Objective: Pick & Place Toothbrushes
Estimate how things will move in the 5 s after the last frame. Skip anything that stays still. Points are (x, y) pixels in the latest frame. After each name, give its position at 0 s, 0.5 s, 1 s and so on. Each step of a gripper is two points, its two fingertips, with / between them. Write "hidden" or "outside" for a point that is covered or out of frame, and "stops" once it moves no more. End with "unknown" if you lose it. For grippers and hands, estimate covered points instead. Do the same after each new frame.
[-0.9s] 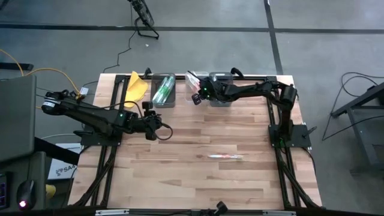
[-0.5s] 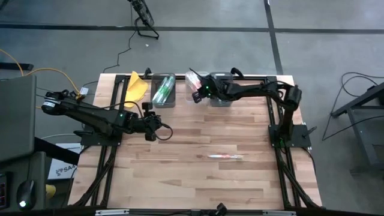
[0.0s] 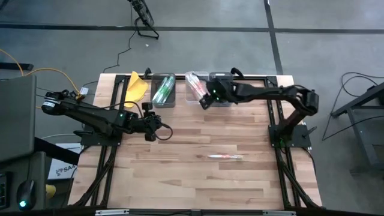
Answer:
red and white wrapped toothbrush: (225, 157) (225, 157) (225, 157) (225, 157) (220, 147) (212, 131) (199, 110) (201, 83) (196, 83) (197, 86) (197, 87)
robot's left gripper: (160, 116)/(161, 120) (158, 117)/(158, 121) (159, 117)/(159, 121) (159, 118)/(159, 122) (159, 118)/(159, 122) (166, 120)/(166, 124) (165, 121)/(166, 125) (163, 118)/(164, 122) (156, 113)/(157, 117) (151, 111)/(152, 115) (150, 110)/(151, 114)
robot's right gripper: (203, 95)/(208, 91) (214, 133)/(217, 127) (220, 158)/(222, 151) (221, 161)/(223, 154) (221, 158)/(221, 157) (210, 144)/(211, 144) (197, 112)/(197, 112) (199, 83)/(199, 83) (194, 82)/(194, 82) (196, 85)/(197, 85) (197, 88)/(198, 87)

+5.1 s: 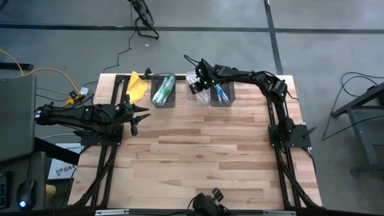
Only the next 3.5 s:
robot's right gripper: (196, 88)/(198, 87) (194, 87)/(201, 83) (199, 118)/(203, 111) (214, 128)/(215, 121) (229, 127)/(230, 120) (235, 124)/(236, 117) (237, 128)/(237, 120) (237, 128)/(237, 120)

